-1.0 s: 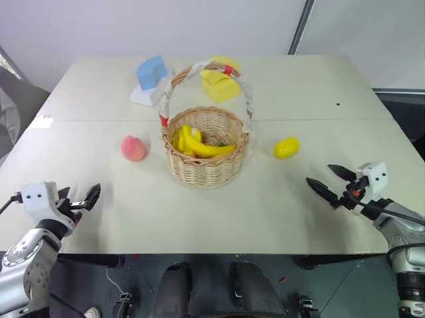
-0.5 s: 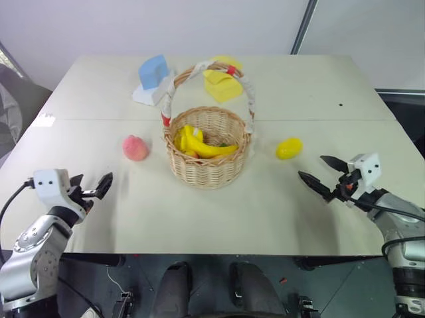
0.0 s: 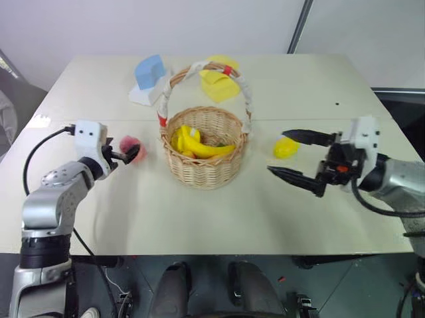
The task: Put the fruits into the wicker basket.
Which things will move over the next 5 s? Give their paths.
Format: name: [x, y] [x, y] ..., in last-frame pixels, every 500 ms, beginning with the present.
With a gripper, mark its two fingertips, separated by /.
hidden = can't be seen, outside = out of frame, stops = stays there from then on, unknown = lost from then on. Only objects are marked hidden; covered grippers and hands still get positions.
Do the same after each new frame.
pink peach: [134, 148] [134, 142] [133, 135] [168, 126] [192, 131] [216, 136] [216, 133] [216, 132] [211, 131] [212, 131] [302, 97]
yellow lemon: [287, 148] [287, 148] [287, 148] [286, 147] [286, 147] [285, 146] [274, 137] [208, 133] [210, 147] [211, 148] [292, 101]
wicker basket: [207, 133] [207, 133] [207, 133] [207, 133] [207, 133] [207, 133] [207, 133] [207, 133] [207, 133] [207, 133] [303, 81]
left gripper: [114, 138]/[139, 145] [119, 132]/[144, 141] [123, 127]/[149, 137] [157, 121]/[181, 139] [177, 134]/[197, 157] [197, 147]/[214, 175] [160, 143]/[179, 164] [159, 138]/[179, 160] [162, 137]/[183, 160] [167, 137]/[188, 160] [175, 136]/[195, 159]
right gripper: [282, 133]/[267, 167] [266, 134]/[253, 170] [251, 135]/[240, 173] [261, 136]/[253, 167] [272, 136]/[270, 161] [284, 137]/[287, 154] [278, 125]/[271, 148] [221, 113]/[208, 141] [256, 109]/[236, 134] [244, 109]/[237, 113] [352, 77]/[346, 78]

